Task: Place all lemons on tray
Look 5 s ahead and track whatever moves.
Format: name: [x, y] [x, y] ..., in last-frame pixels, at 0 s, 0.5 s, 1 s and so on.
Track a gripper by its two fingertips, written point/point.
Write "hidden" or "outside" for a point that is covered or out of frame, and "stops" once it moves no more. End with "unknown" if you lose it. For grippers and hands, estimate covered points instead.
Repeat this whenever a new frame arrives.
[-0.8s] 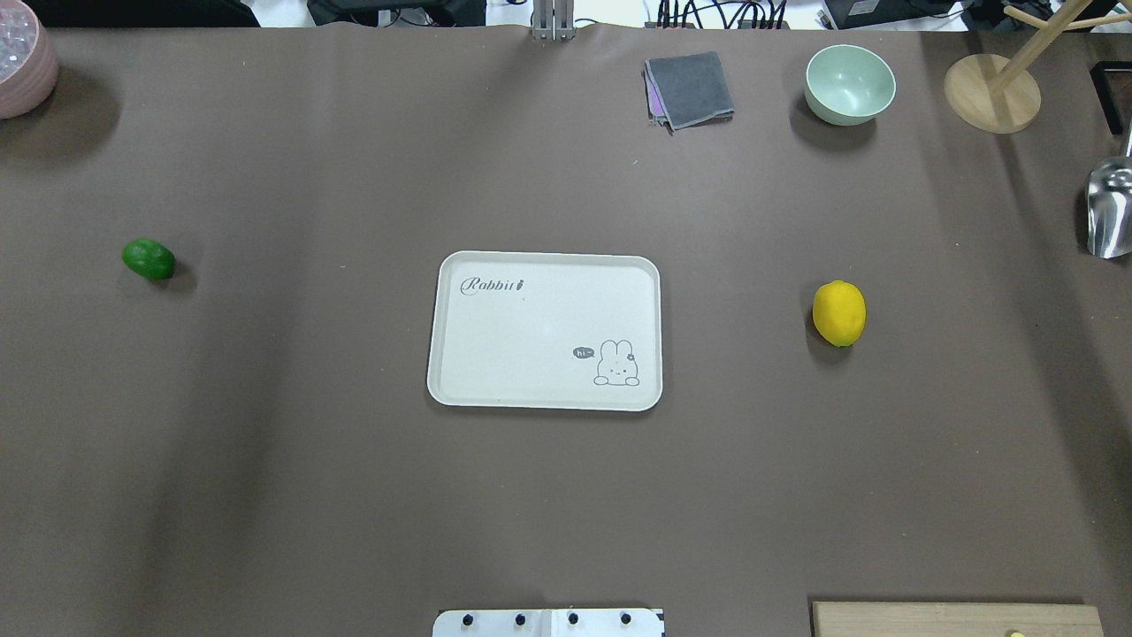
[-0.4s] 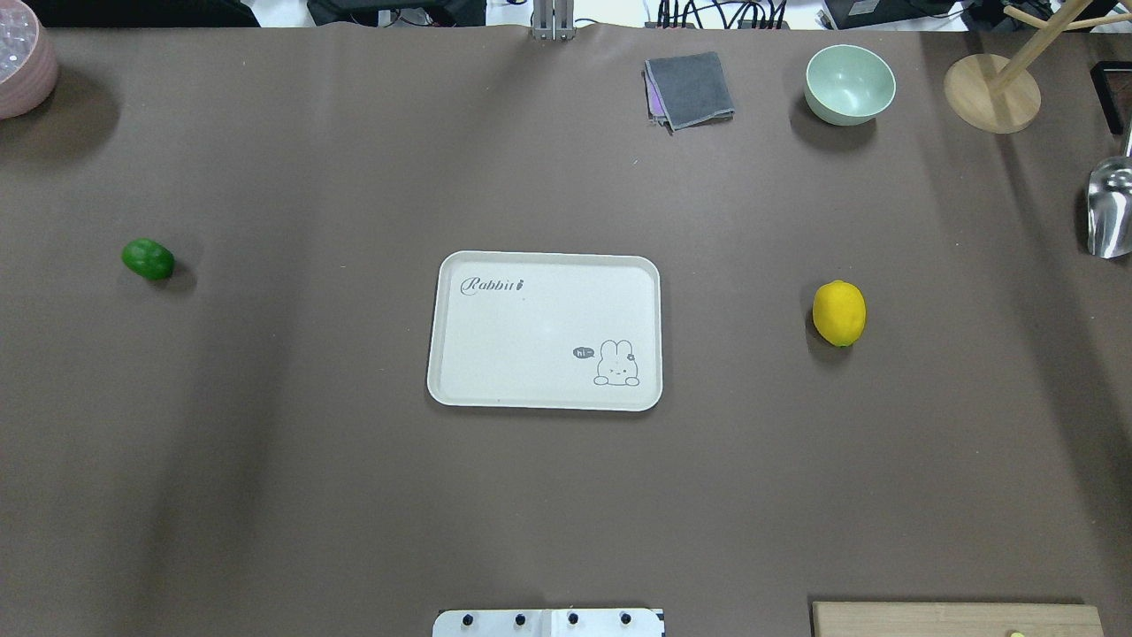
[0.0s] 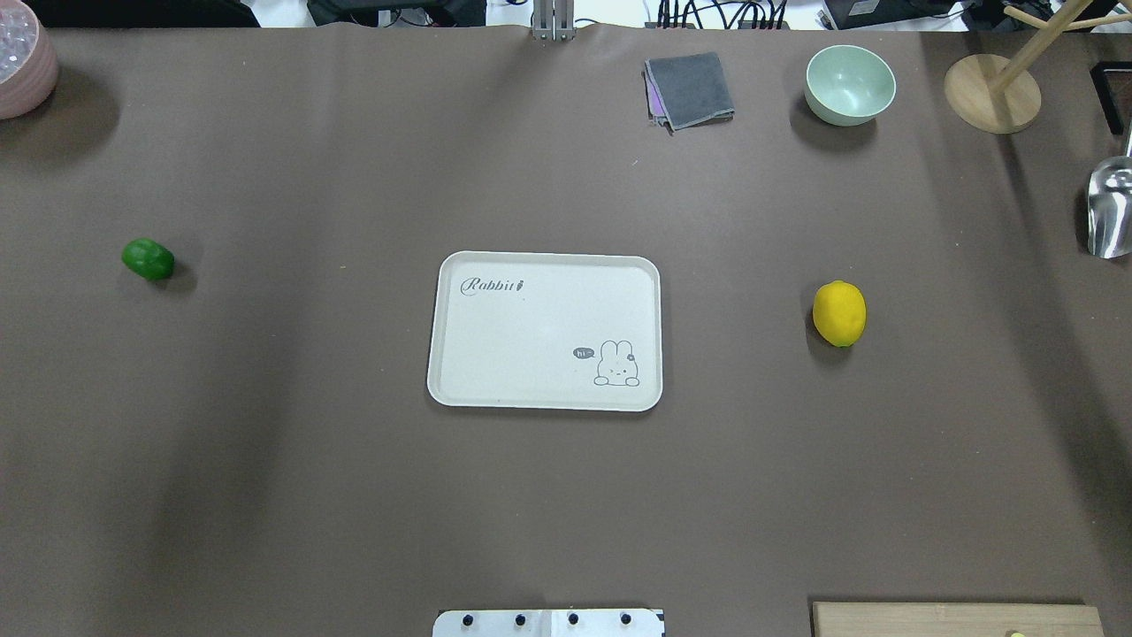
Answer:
yellow lemon: [838, 313] [838, 313] [838, 313] [838, 313] [838, 313] [839, 313] [844, 314] [837, 306] [770, 279] [709, 273] [669, 282]
green lemon: [149, 260] [149, 260] [149, 260] [149, 260] [149, 260] [149, 260] [149, 260] [144, 262] [158, 245] [243, 251] [372, 280]
robot's left gripper: outside outside outside/[38, 166] [61, 208]/[127, 180] [77, 235]/[141, 207] [87, 253]/[151, 226] [105, 272]/[168, 247] [117, 281]/[173, 260] [145, 267]/[178, 253] [235, 227]/[268, 215] [393, 265]/[425, 262]
robot's right gripper: outside [1066, 230]/outside [936, 235]/[999, 236] [848, 259]/[909, 259] [822, 294]/[882, 291] [815, 319]/[874, 314] [820, 326]/[874, 320] [818, 318]/[858, 314] [753, 278]/[794, 276] [646, 275]/[687, 281] [613, 285]/[653, 290]

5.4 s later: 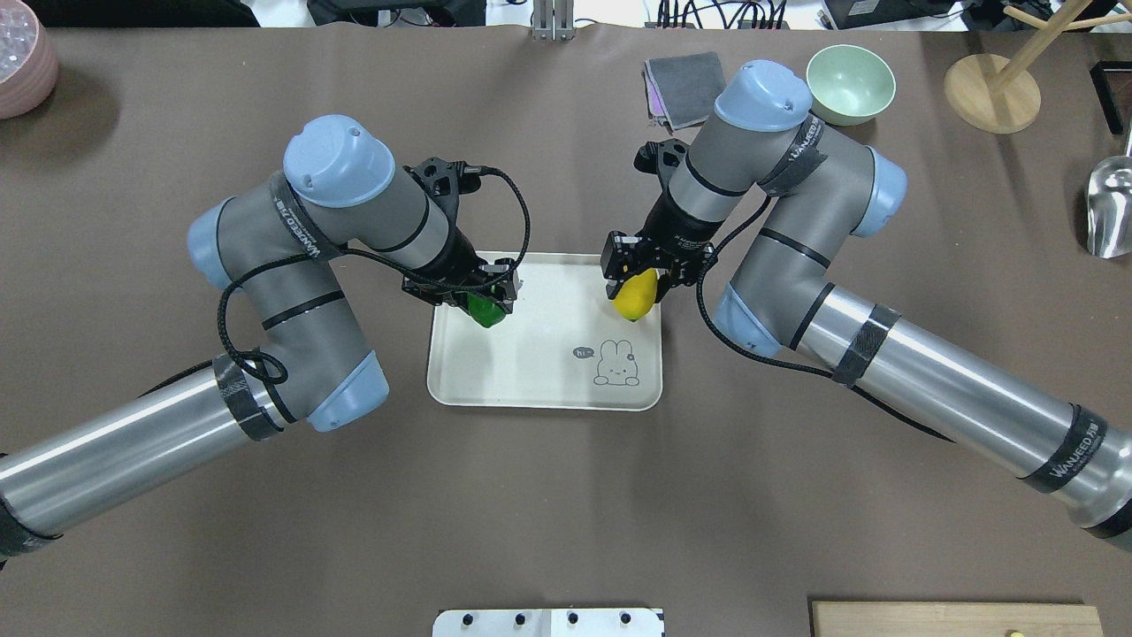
green lemon: [483, 306] [517, 308] [552, 310] [585, 311] stops
robot's left gripper: [475, 309]/[508, 307] [475, 312]/[524, 310] [381, 243]/[447, 239] [174, 122]/[251, 142] outside/[38, 112] outside outside outside outside outside outside
robot's right gripper: [613, 294]/[653, 298] [609, 294]/[661, 299] [633, 258]/[690, 266] [729, 197]/[783, 207] [818, 212]/[872, 222] [930, 221]/[990, 232] [1052, 212]/[1115, 222] outside outside stops

